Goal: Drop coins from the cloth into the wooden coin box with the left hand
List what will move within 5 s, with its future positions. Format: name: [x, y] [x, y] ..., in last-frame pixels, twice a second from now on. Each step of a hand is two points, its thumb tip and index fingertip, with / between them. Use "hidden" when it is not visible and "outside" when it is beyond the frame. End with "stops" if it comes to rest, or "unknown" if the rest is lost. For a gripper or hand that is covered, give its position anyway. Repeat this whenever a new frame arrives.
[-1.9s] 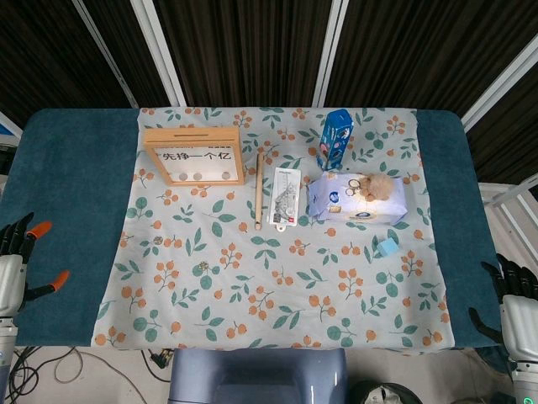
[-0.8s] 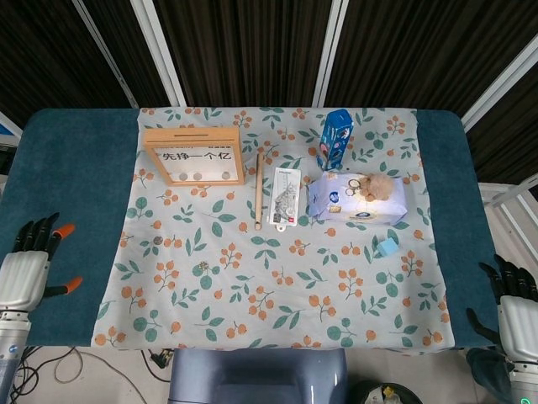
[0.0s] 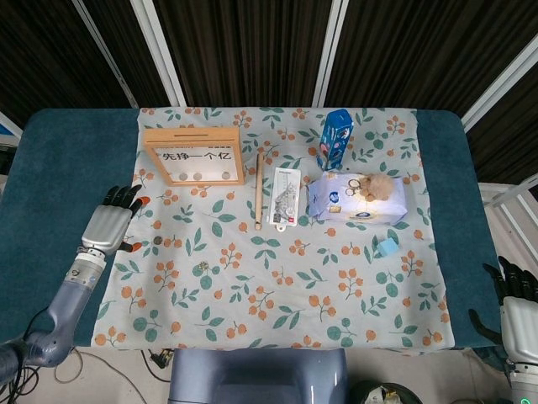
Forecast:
left robot hand: [140, 244]/[149, 199] [147, 242]/[152, 200] [154, 242]/[156, 202] [157, 243]/[161, 204] [158, 243]/[162, 205] [159, 243]/[162, 205] [160, 243]/[163, 205] [160, 243]/[163, 210] [158, 243]/[157, 233] [153, 240]/[151, 237] [156, 233]/[153, 230]

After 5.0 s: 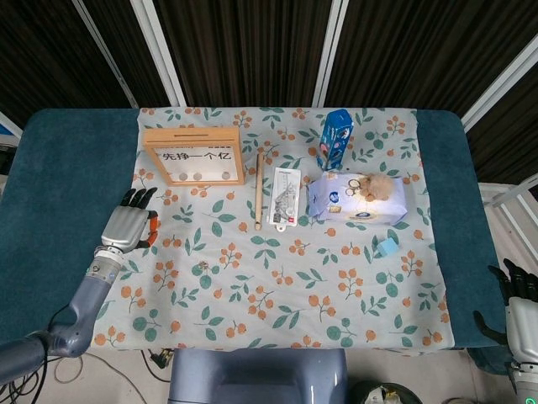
silver coin: [155, 232] [156, 178] [163, 141] [178, 131] [194, 133] [197, 134] [194, 135] [200, 151] [208, 169] [214, 177] [214, 177]
left robot hand: [156, 233]/[153, 230] [157, 180]/[154, 176] [164, 143]/[161, 139] [179, 132]/[176, 128] [196, 133]/[193, 130] [198, 134]/[197, 131] [195, 135]/[194, 132] [196, 134]/[196, 131] [197, 131]/[200, 128] [189, 138]/[193, 126] [185, 205]/[193, 180]
right robot hand: [476, 311]/[488, 267] [475, 311]/[490, 267] [479, 309]/[497, 266] [483, 308]/[501, 265] [479, 310]/[498, 267] [480, 310]/[499, 267] [483, 309]/[502, 267] stops

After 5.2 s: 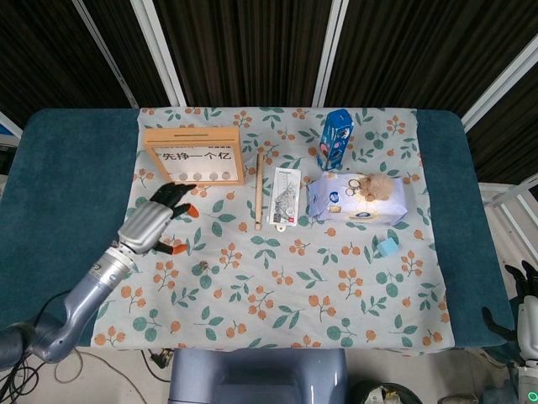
left robot hand: [186, 246]/[198, 216] [208, 263]/[230, 231] [207, 268]/[233, 231] [206, 267]/[231, 231] [205, 267]/[229, 231] [204, 268]/[228, 231] [203, 268]/[228, 230] [202, 267]/[226, 230] [202, 268]/[227, 232] [203, 268]/[226, 235] [203, 268]/[219, 247]

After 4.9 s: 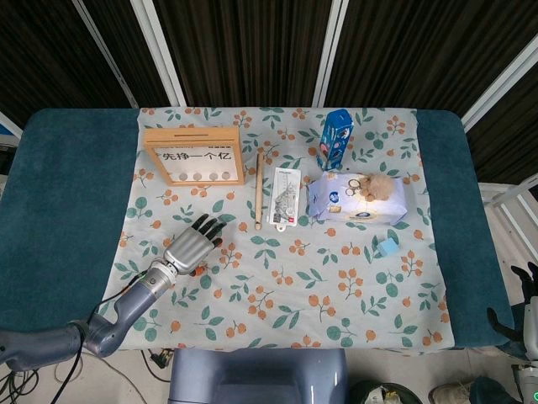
silver coin: [203, 266] [203, 265] [203, 264] [203, 264] [204, 264] [204, 264] [204, 263] [205, 255] [207, 224] [203, 178] [179, 132]
left robot hand: [203, 268]/[220, 245] [203, 268]/[212, 256] [203, 267]/[206, 260] [203, 267]/[207, 258] [204, 267]/[207, 260] [204, 266]/[206, 262] [203, 265]/[205, 261] [205, 256]/[206, 252] [207, 226]/[209, 222] [203, 180]/[204, 176] [179, 133]/[179, 130]

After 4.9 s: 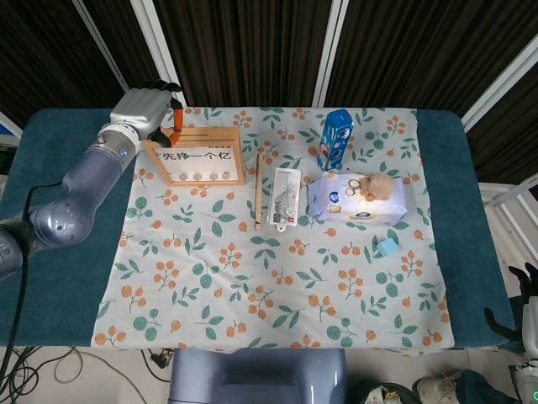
silver coin: [214, 177] [214, 177] [214, 177] [214, 177] [214, 177] [214, 177] [214, 177] [214, 177] [214, 177] [216, 177] [226, 176]
silver coin: [178, 132] [183, 130] [185, 130] [188, 131] [190, 133] [192, 134] [191, 133] [192, 134] [192, 135] [193, 143] [198, 177]
left robot hand: [178, 134]/[178, 130] [184, 131]/[183, 128] [186, 131]/[185, 128] [189, 132]/[188, 129] [191, 134]/[190, 131] [192, 135]/[192, 132] [192, 134]/[191, 131] [192, 135]/[192, 133] [192, 136]/[192, 132] [193, 135]/[193, 129] [196, 125]/[197, 119]

